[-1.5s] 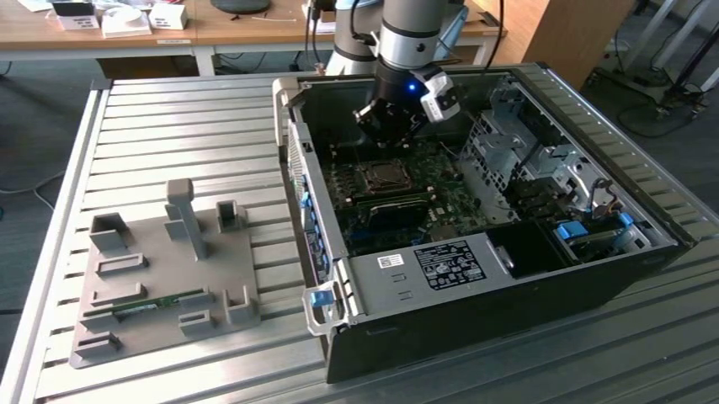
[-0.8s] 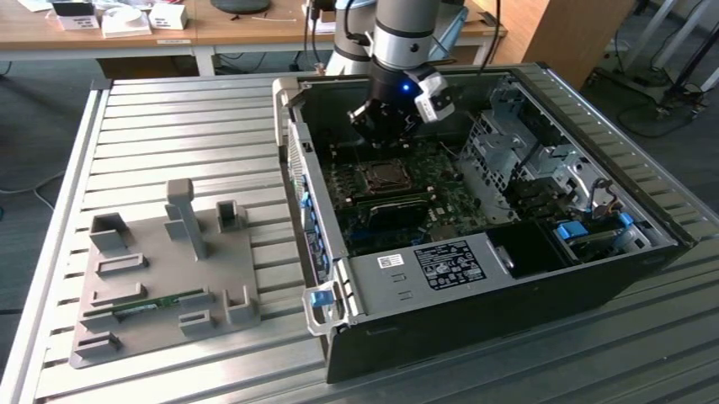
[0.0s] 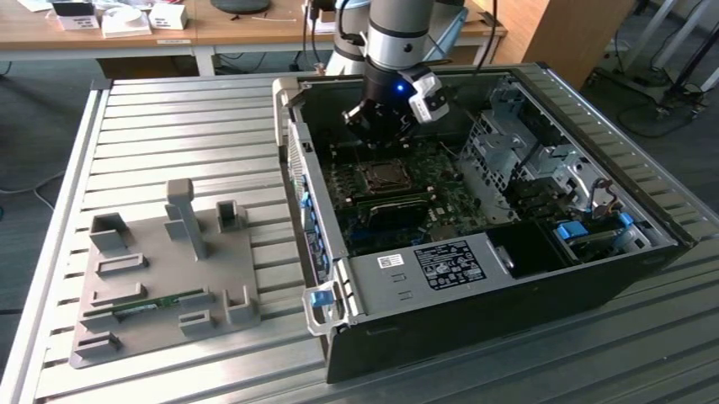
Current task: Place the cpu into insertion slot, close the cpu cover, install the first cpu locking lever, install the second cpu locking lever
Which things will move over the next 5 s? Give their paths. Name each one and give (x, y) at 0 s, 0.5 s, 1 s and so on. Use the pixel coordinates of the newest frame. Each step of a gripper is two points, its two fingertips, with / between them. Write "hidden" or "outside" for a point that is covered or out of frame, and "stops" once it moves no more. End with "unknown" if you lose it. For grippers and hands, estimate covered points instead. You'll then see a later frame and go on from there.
gripper: (380, 156)/(380, 156) (378, 156)/(377, 156) (376, 156)/(375, 156) (374, 157)/(373, 157) (371, 157)/(370, 157) (368, 157)/(368, 158) (367, 158)/(367, 158) (367, 157)/(366, 157) (366, 154)/(365, 154) stops

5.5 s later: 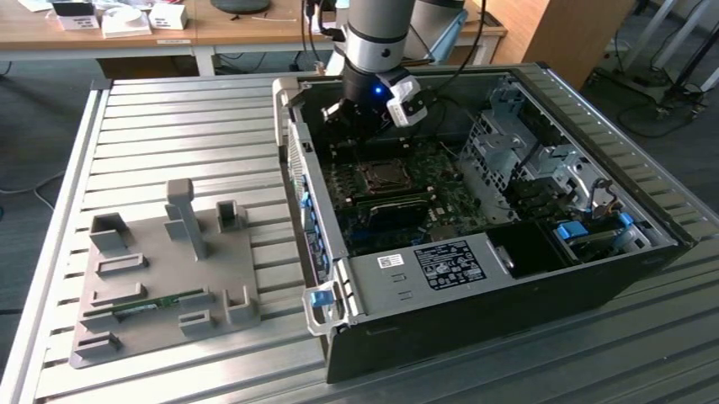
gripper: (361, 150)/(361, 150) (361, 148)/(361, 148) (362, 146)/(361, 146) (361, 146)/(361, 146) (360, 144)/(360, 144) (358, 144)/(357, 144) (353, 145)/(353, 145) stops

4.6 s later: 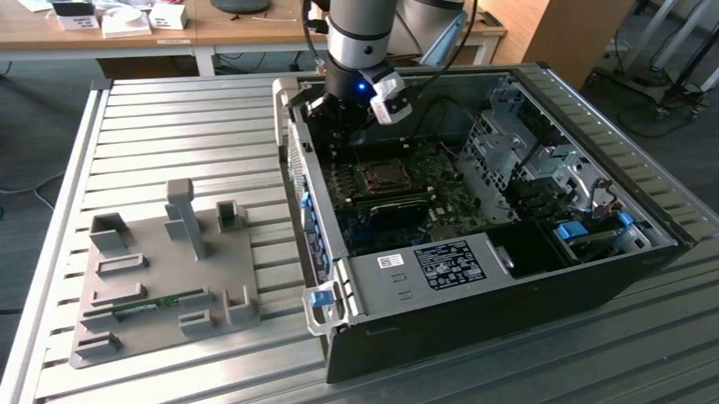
metal CPU locking lever: (356, 151) (356, 151) (356, 151) (357, 151) (358, 151) (360, 150) (362, 150) (368, 151) (374, 152) stops
gripper: (347, 143)/(347, 143) (348, 143)/(348, 143) (348, 141)/(347, 141) (347, 140)/(347, 140) (348, 139)/(348, 139) (352, 138)/(352, 138) (356, 137)/(356, 137) (362, 137)/(361, 137) (367, 136)/(367, 136) stops

